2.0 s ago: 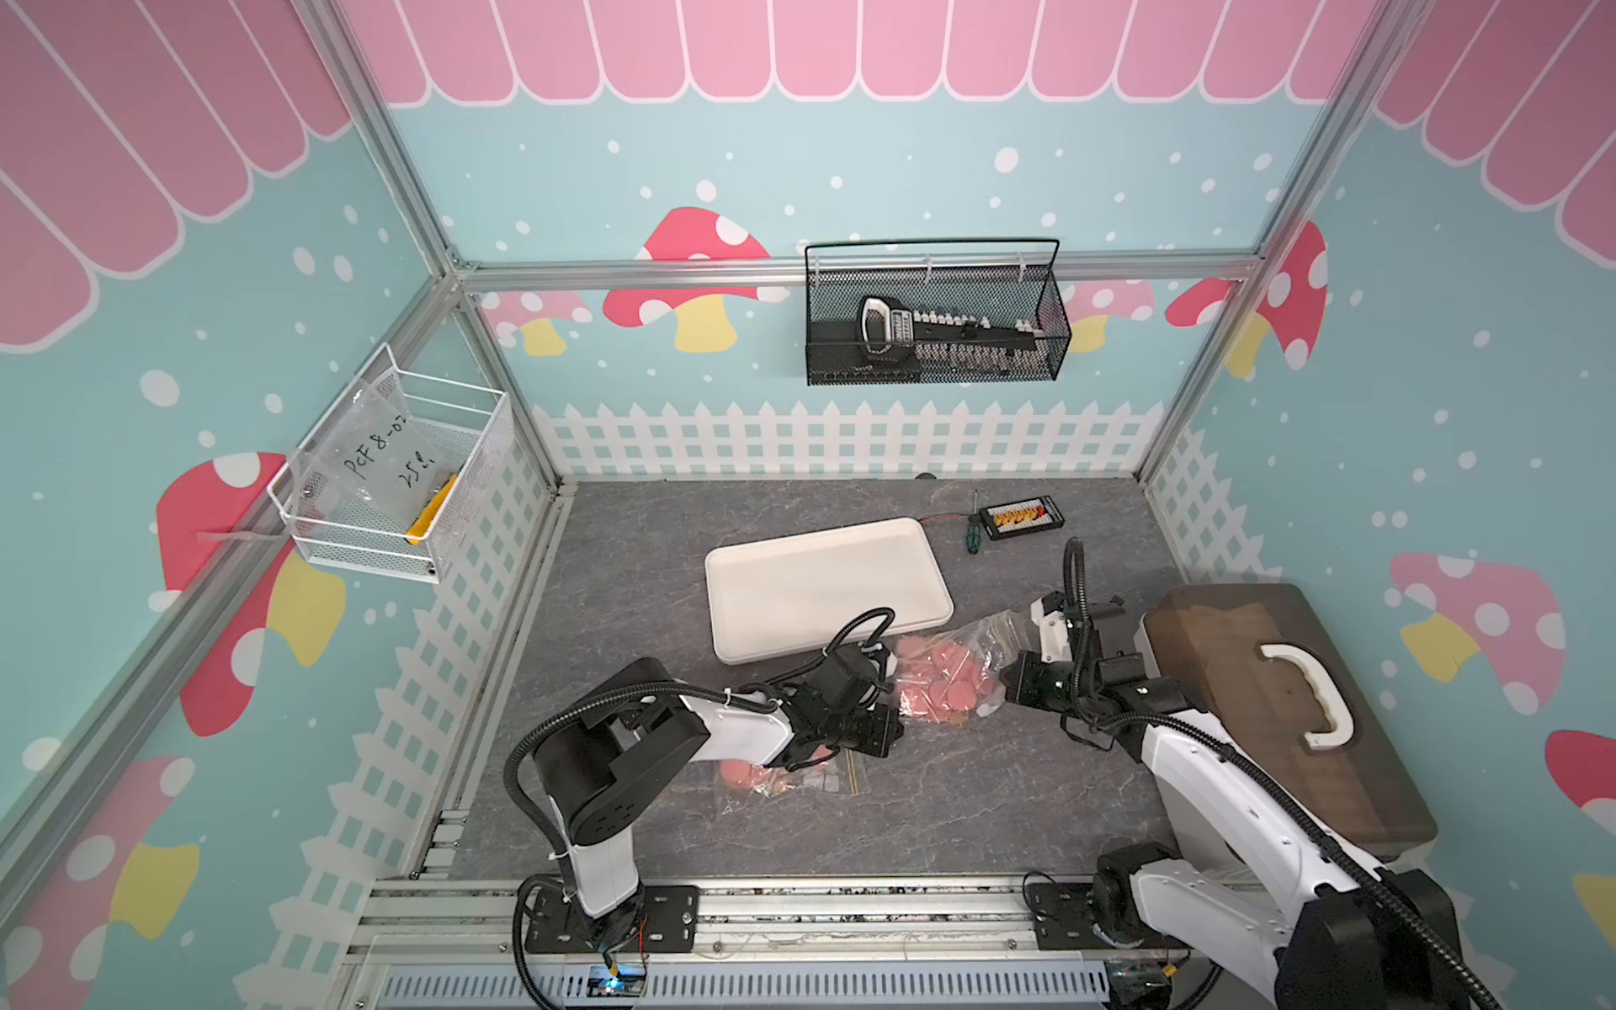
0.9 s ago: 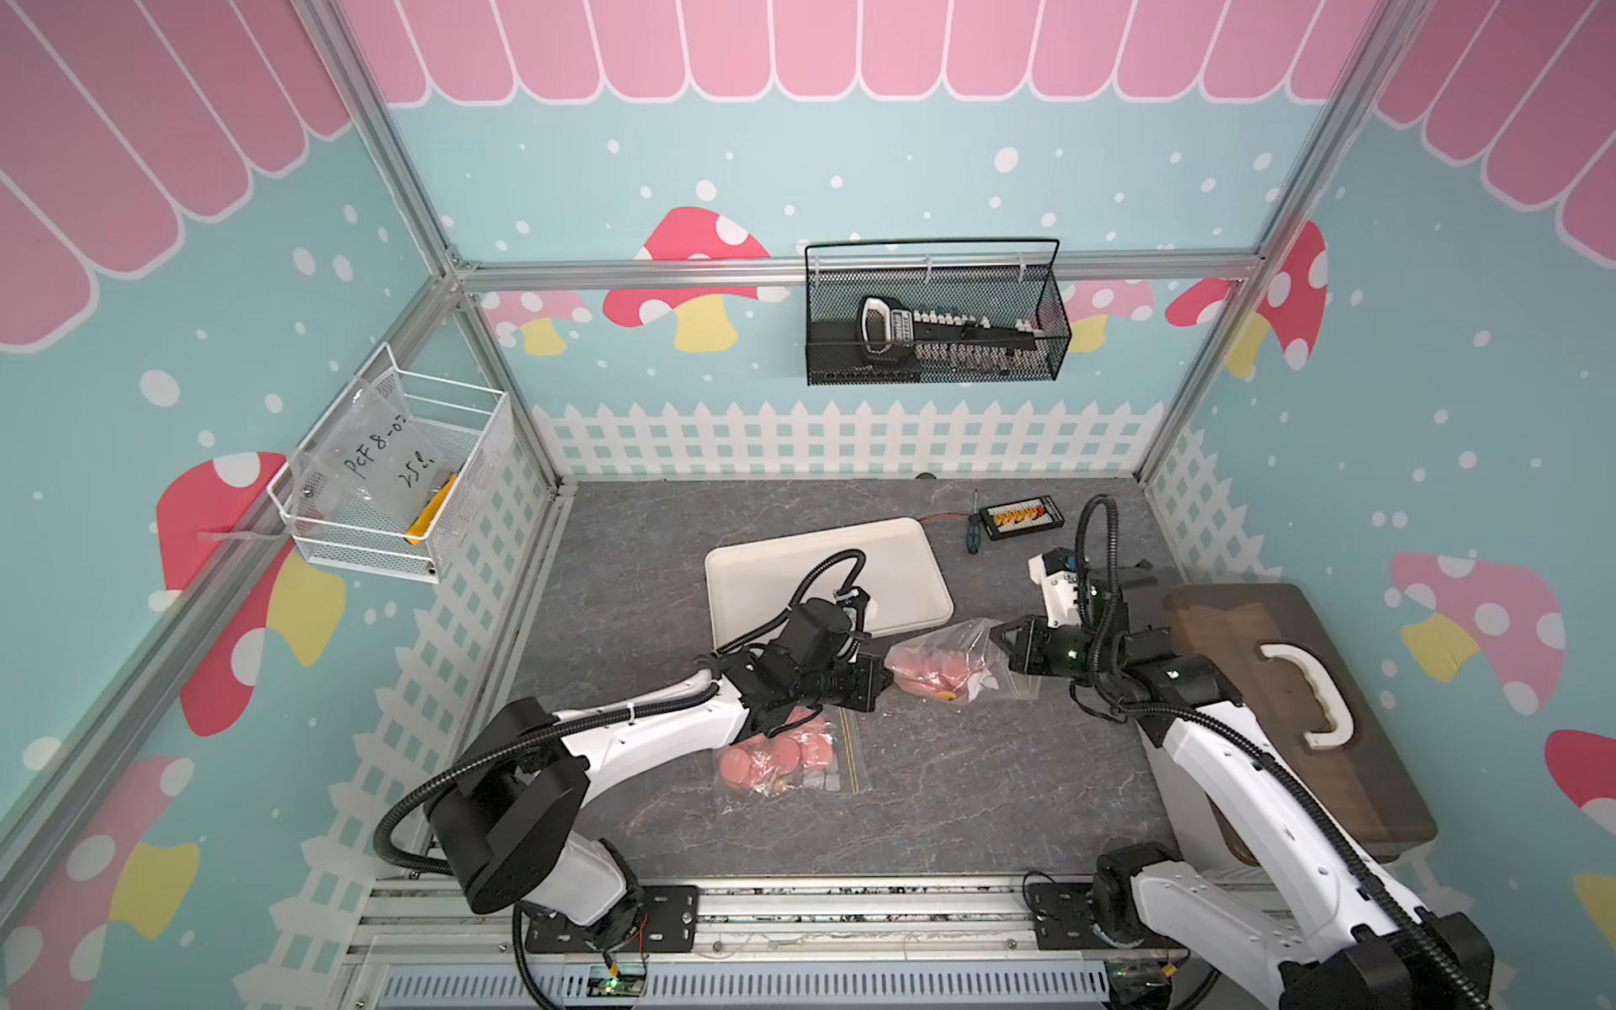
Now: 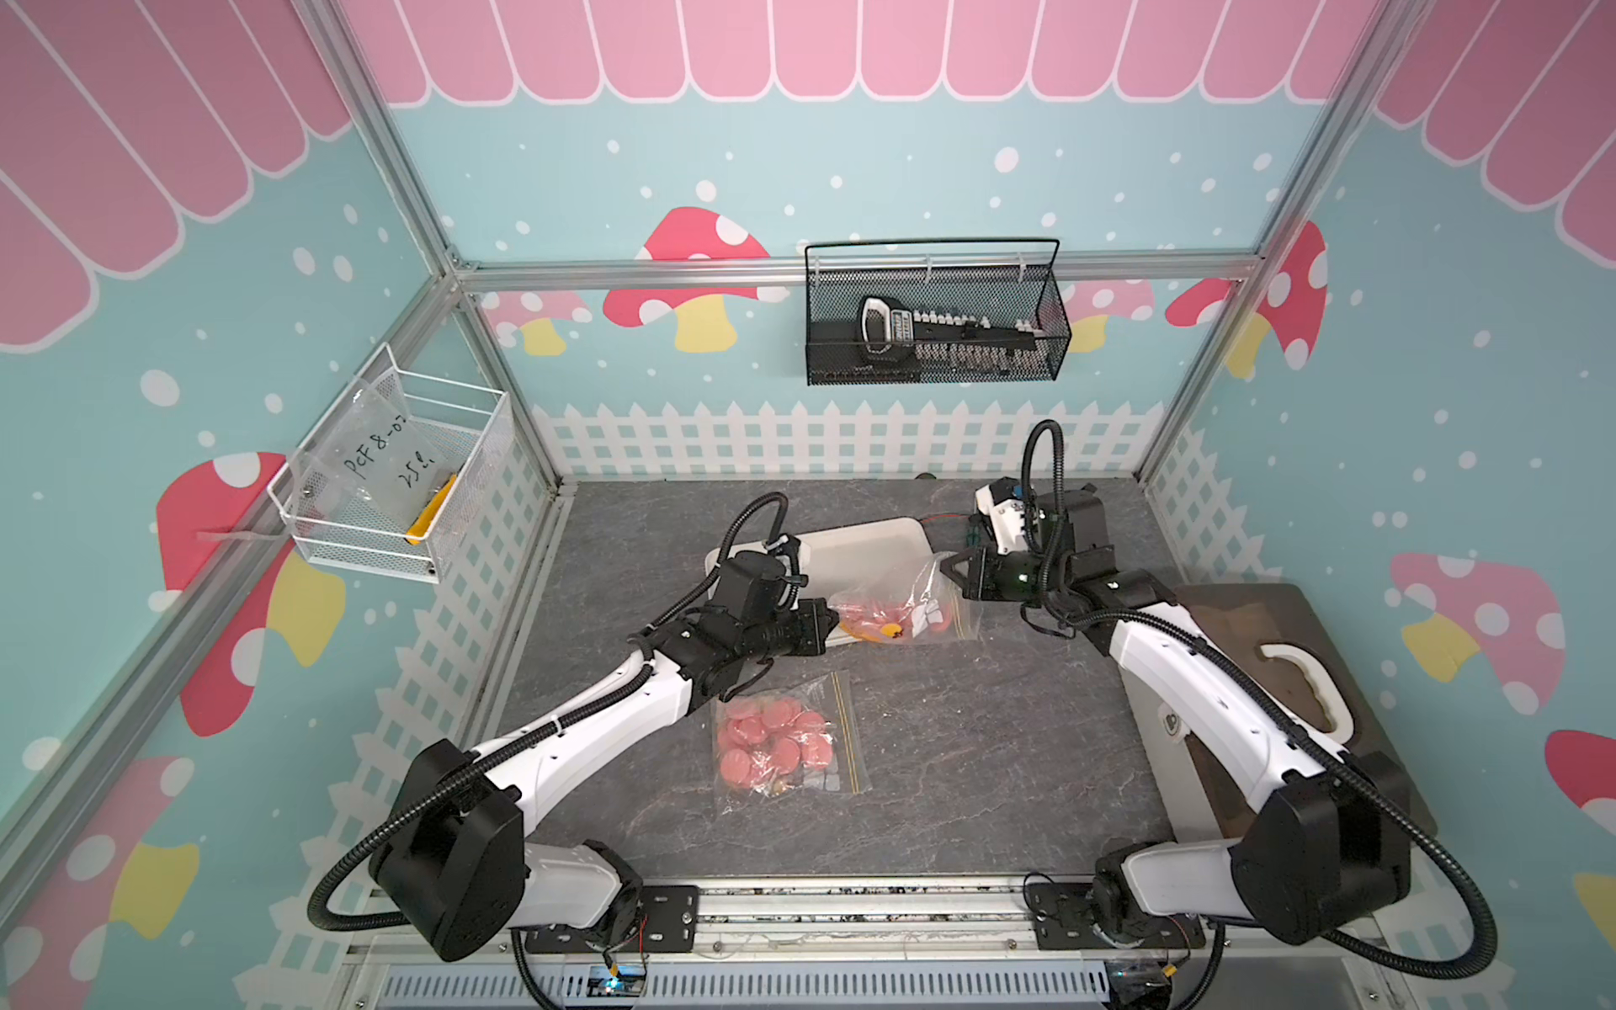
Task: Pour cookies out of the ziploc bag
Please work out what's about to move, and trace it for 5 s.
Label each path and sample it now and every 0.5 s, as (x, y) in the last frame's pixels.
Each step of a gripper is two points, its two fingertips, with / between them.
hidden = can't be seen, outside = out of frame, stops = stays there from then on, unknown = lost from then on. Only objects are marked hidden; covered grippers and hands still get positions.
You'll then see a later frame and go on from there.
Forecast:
ziploc bag with yellow print: (901, 606) (864, 573) (848, 556) (841, 547) (843, 553) (858, 555) (867, 550) stops
pink round cookies: (889, 619) (858, 588) (845, 572) (839, 564) (841, 566) (856, 569) (870, 571) (877, 573) stops
robot's left gripper: (835, 618)/(836, 618) (810, 582)/(811, 582) (789, 563)/(789, 562) (795, 543)/(796, 543) (799, 532)/(799, 532) (819, 521)/(819, 521) (826, 507)/(827, 507) (831, 502)/(831, 502) (831, 497)/(831, 498) (840, 488)/(841, 488) (848, 497)/(849, 497)
robot's right gripper: (943, 565)/(944, 565) (906, 531)/(908, 531) (880, 512)/(881, 512) (865, 510)/(866, 510) (876, 531)/(877, 531) (884, 541)/(885, 541) (887, 537)/(888, 537) (885, 536)/(886, 536) (884, 532)/(885, 533) (882, 535)/(883, 536) (883, 550)/(884, 550)

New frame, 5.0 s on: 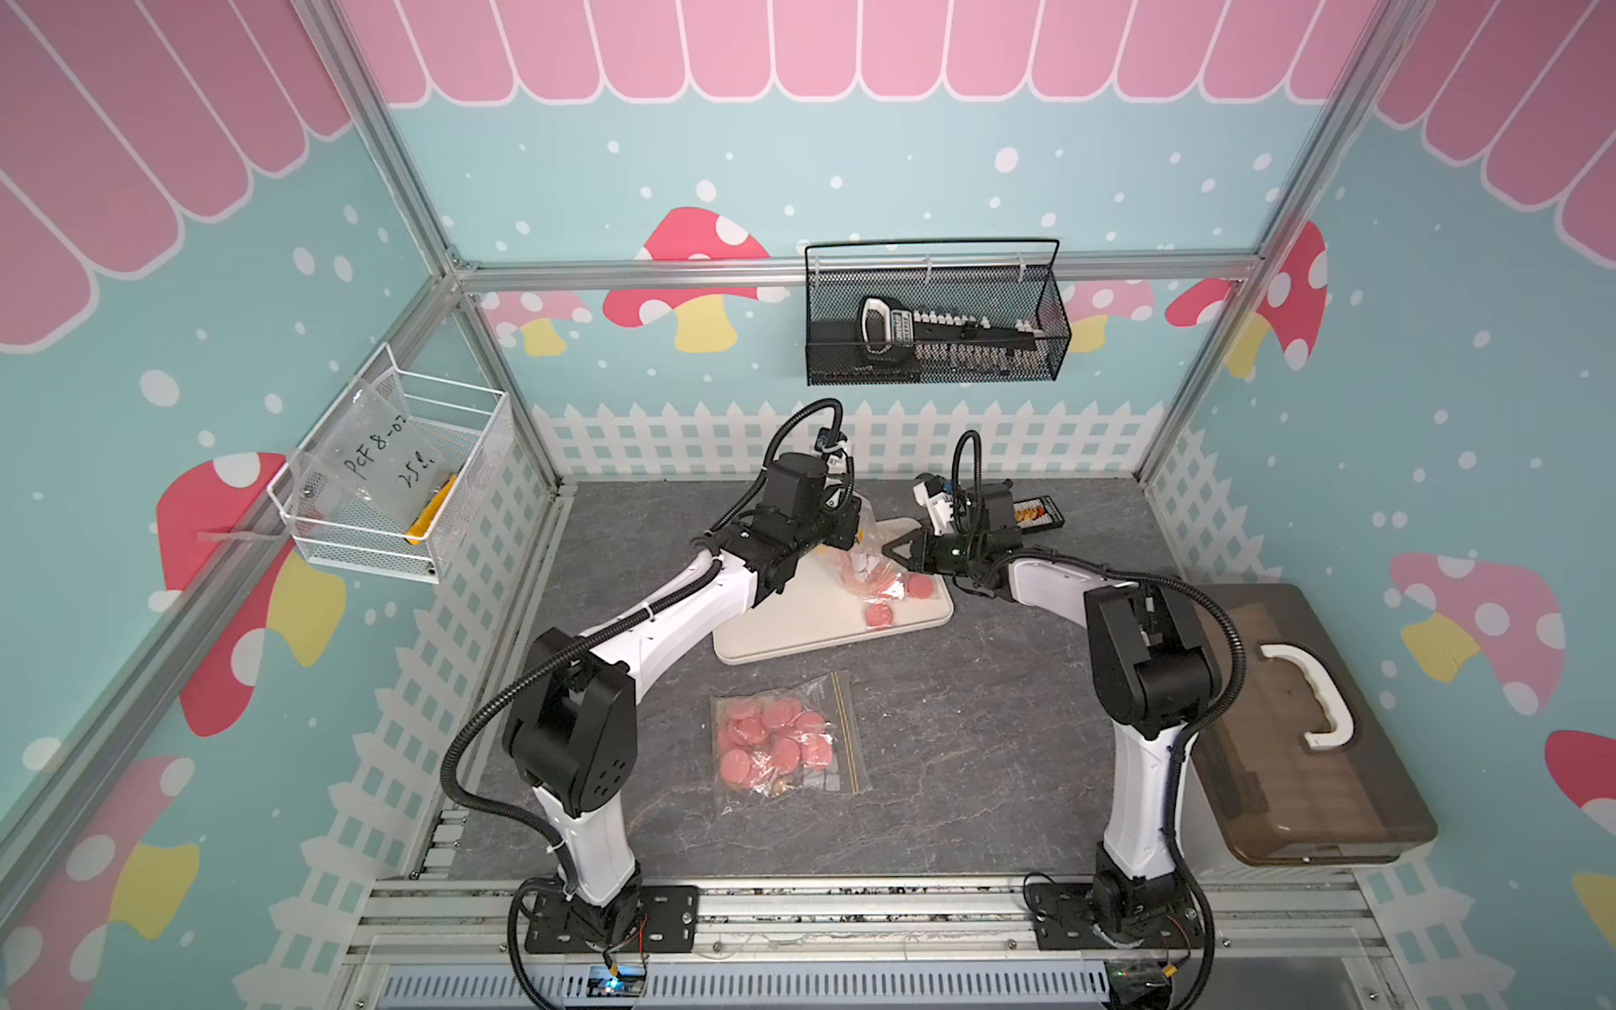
robot's right gripper: (884, 549)/(884, 549) (883, 546)/(884, 546) (881, 536)/(882, 536) (881, 538)/(883, 538) (878, 531)/(880, 531) (875, 526)/(876, 526) (866, 531)/(867, 532) (889, 541)/(890, 542) (902, 548)/(917, 552) (913, 549)/(937, 542) (895, 546)/(915, 534)

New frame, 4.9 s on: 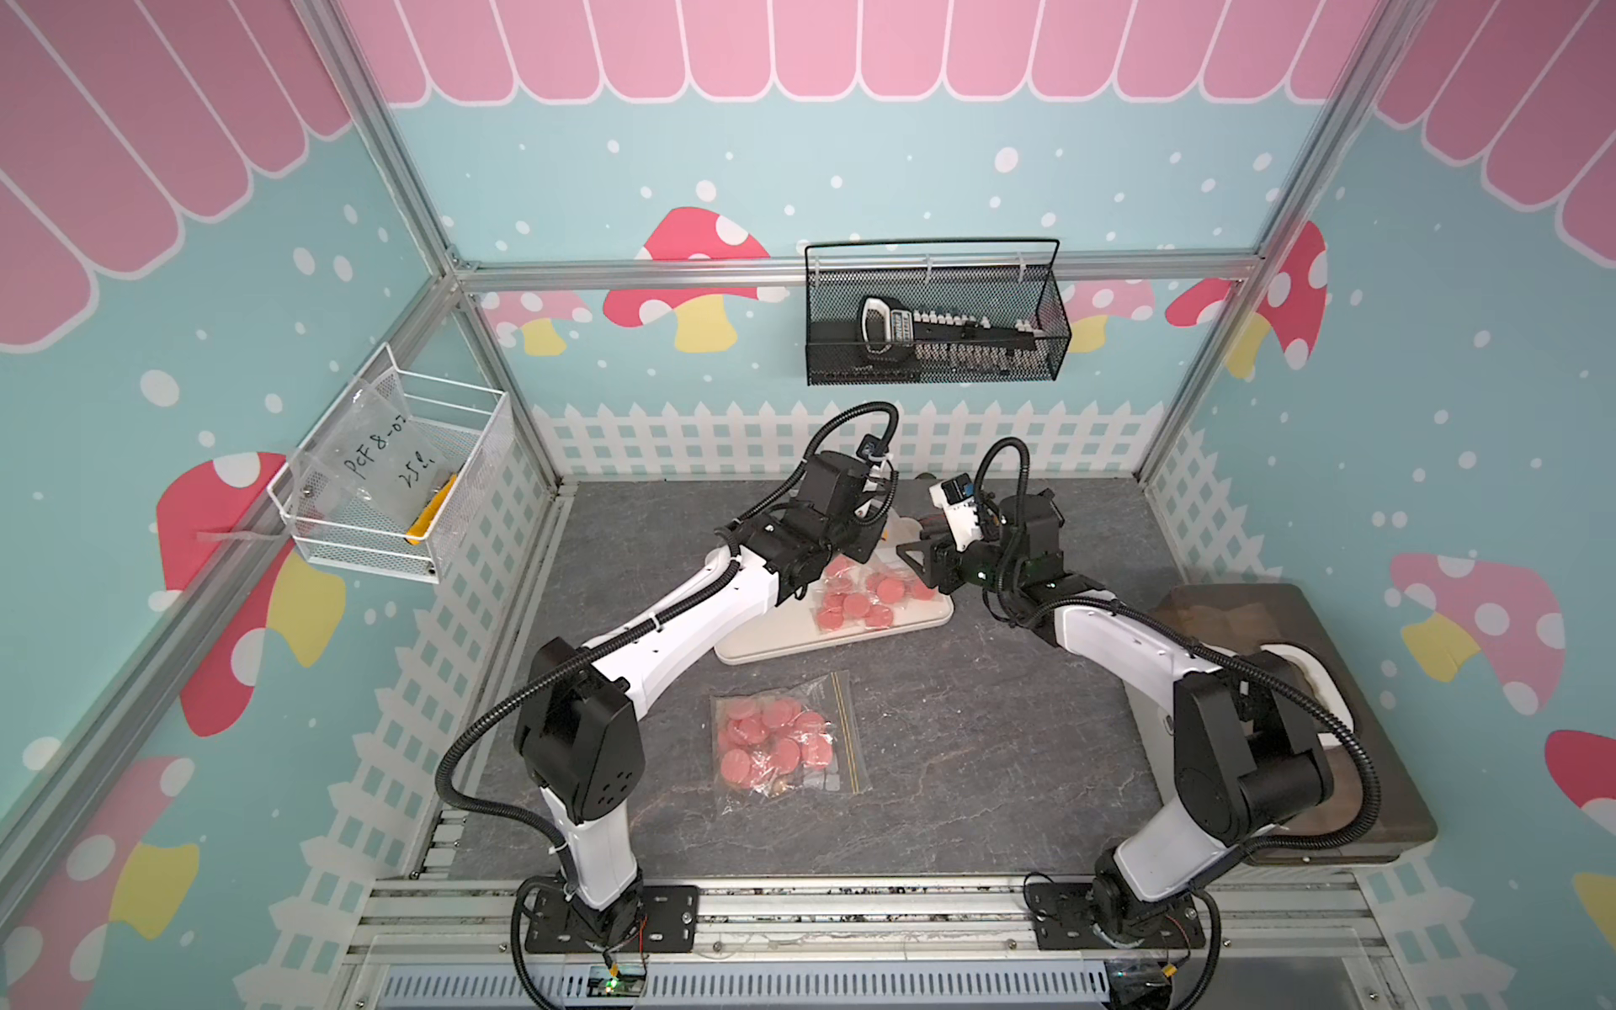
ziploc bag with yellow print: (874, 548) (871, 543) (871, 541) (870, 539) (867, 537) (869, 534) (886, 528) (937, 549) (996, 590) (1021, 621) (1023, 634)
robot's left gripper: (862, 508)/(863, 508) (861, 509)/(862, 509) (862, 504)/(862, 505) (851, 502)/(862, 508) (846, 500)/(859, 507) (811, 484)/(846, 497) (775, 483)/(842, 503) (765, 507)/(832, 521) (768, 531)/(832, 541) (766, 533)/(831, 542) (748, 534)/(814, 541)
robot's right gripper: (898, 548)/(919, 536) (883, 531)/(898, 521) (881, 525)/(889, 519) (878, 525)/(880, 524) (875, 525)/(876, 524) (873, 509)/(874, 508) (906, 515)/(907, 514) (977, 559)/(979, 559) (1024, 607)/(1026, 607) (1046, 637)/(1048, 637) (1010, 662)/(1047, 659)

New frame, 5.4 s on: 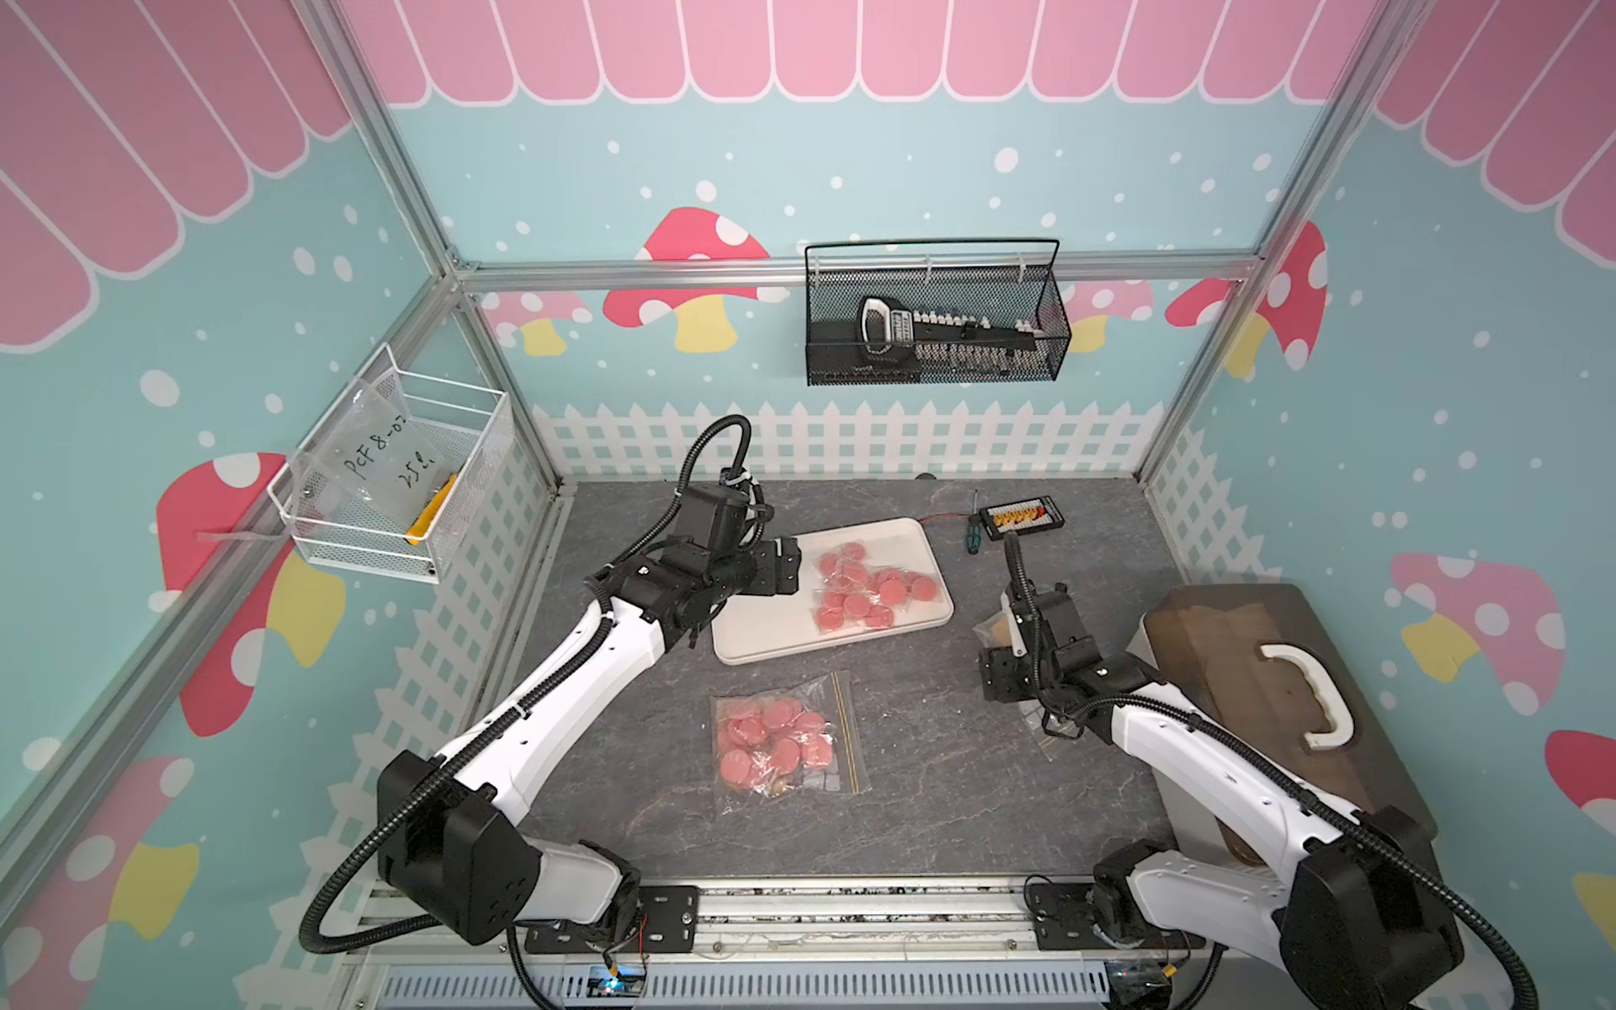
robot's left gripper: (736, 553)/(798, 555) (740, 585)/(796, 587) (755, 629)/(808, 631) (769, 661)/(821, 664) (774, 661)/(825, 664) (774, 661)/(825, 664) (774, 661)/(825, 664) (774, 661)/(825, 664) (782, 668)/(826, 671) (795, 684)/(837, 685) (808, 698)/(838, 697)
robot's right gripper: (981, 667)/(1032, 660) (934, 661)/(967, 649) (892, 693)/(915, 683) (872, 711)/(892, 704) (861, 723)/(879, 717) (856, 726)/(872, 721) (851, 724)/(864, 720) (847, 727)/(853, 726) (849, 723)/(850, 723) stops

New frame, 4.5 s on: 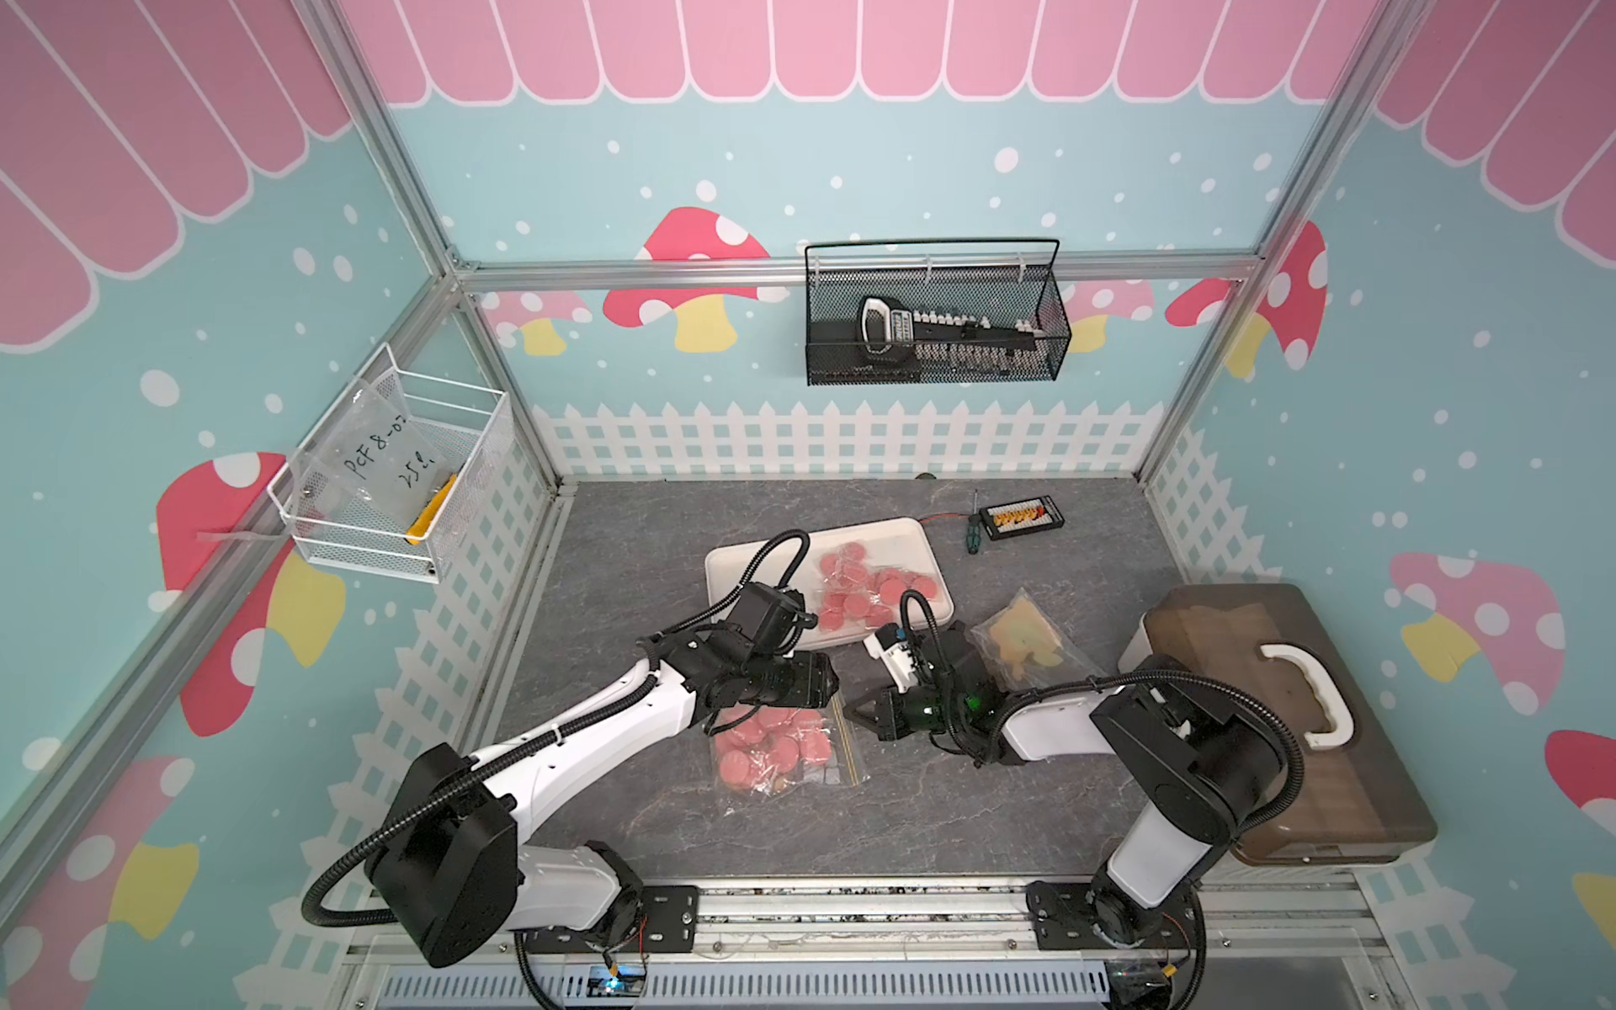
robot's left gripper: (795, 684)/(837, 685) (808, 698)/(838, 697) (821, 707)/(846, 707) (821, 704)/(844, 704) (821, 703)/(841, 703) (824, 704)/(839, 703) (831, 701)/(839, 700) stops

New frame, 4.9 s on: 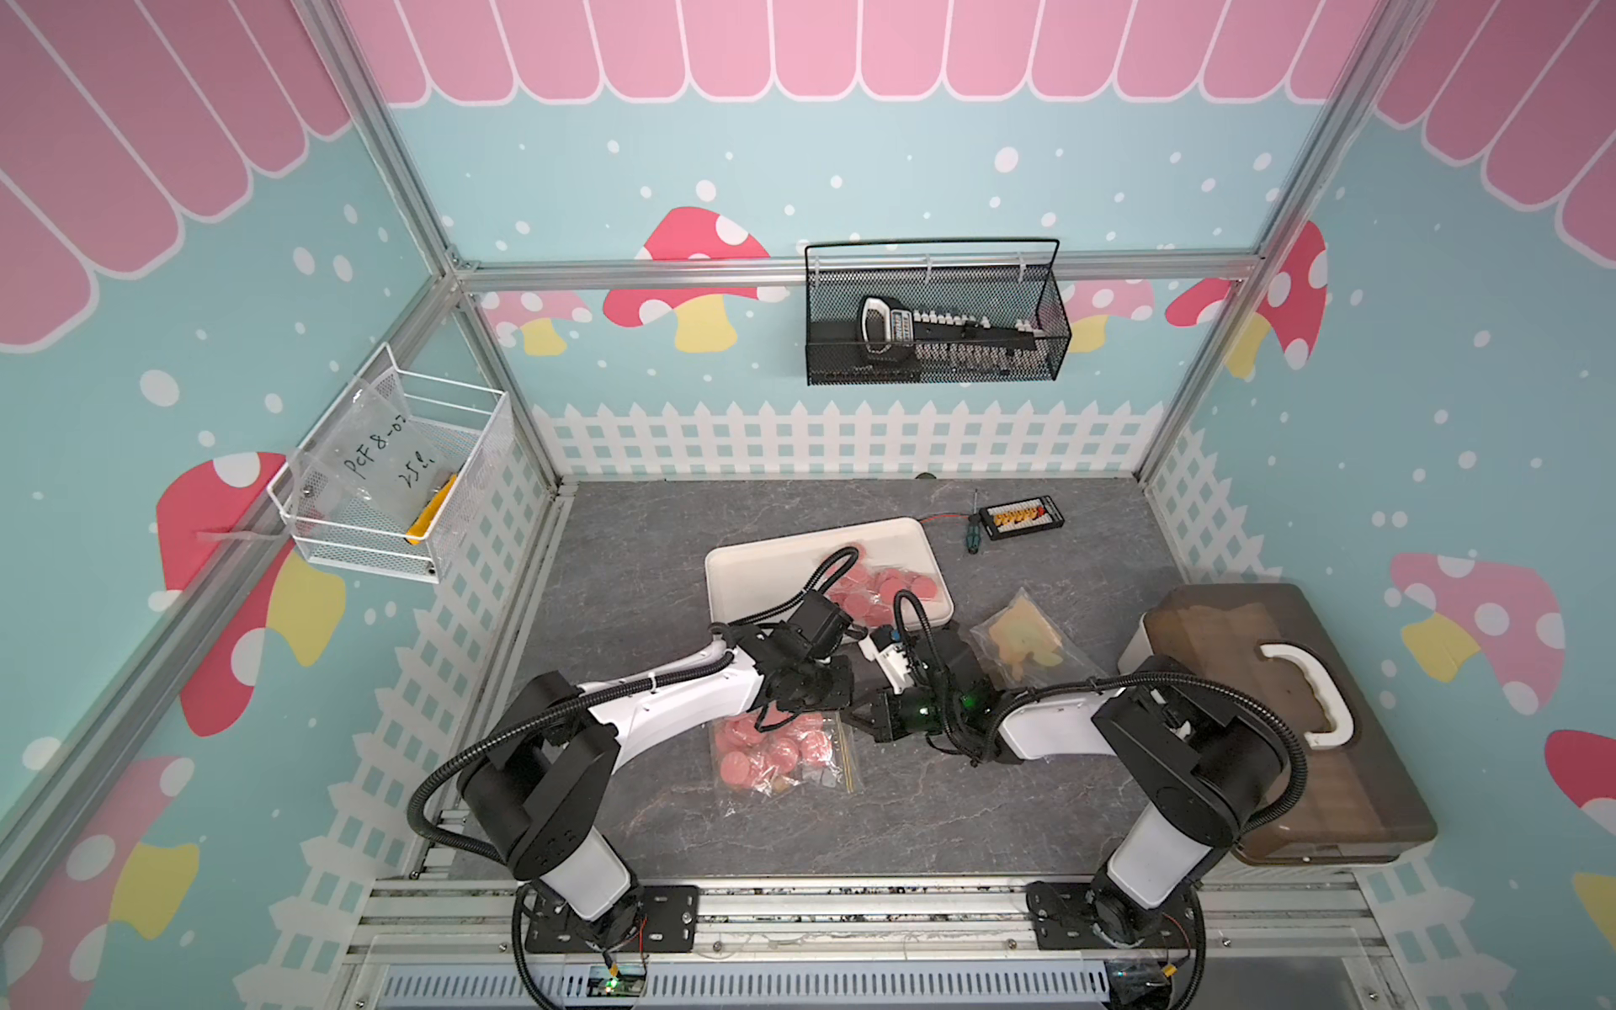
robot's left gripper: (835, 695)/(847, 695) (831, 704)/(842, 703) (830, 707)/(839, 706) (832, 705)/(836, 705) (835, 701)/(836, 701) (836, 699)/(837, 699) (837, 700)/(837, 700) (836, 697)/(837, 697) (836, 690)/(837, 690) (833, 681)/(834, 681) (825, 665)/(826, 665)

